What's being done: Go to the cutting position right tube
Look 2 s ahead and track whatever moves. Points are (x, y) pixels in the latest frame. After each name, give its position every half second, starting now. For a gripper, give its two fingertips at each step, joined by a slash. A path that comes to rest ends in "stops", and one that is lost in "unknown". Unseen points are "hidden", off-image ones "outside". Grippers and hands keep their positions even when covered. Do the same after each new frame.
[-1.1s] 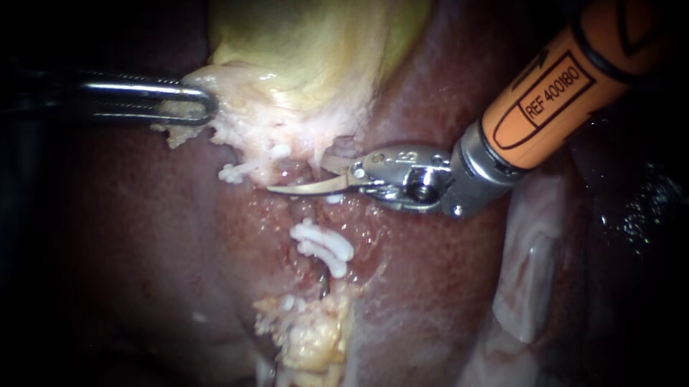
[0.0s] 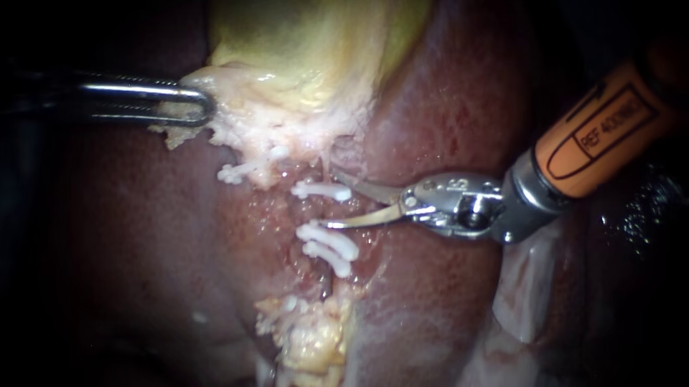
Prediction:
thin tube with white clips: (327, 223) (327, 223) (322, 224) (315, 226) (309, 228)
right gripper (curved scissors): (320, 224)/(332, 174) (309, 253)/(319, 205) (291, 257)/(297, 208) (270, 254)/(273, 204) (250, 250)/(249, 200)

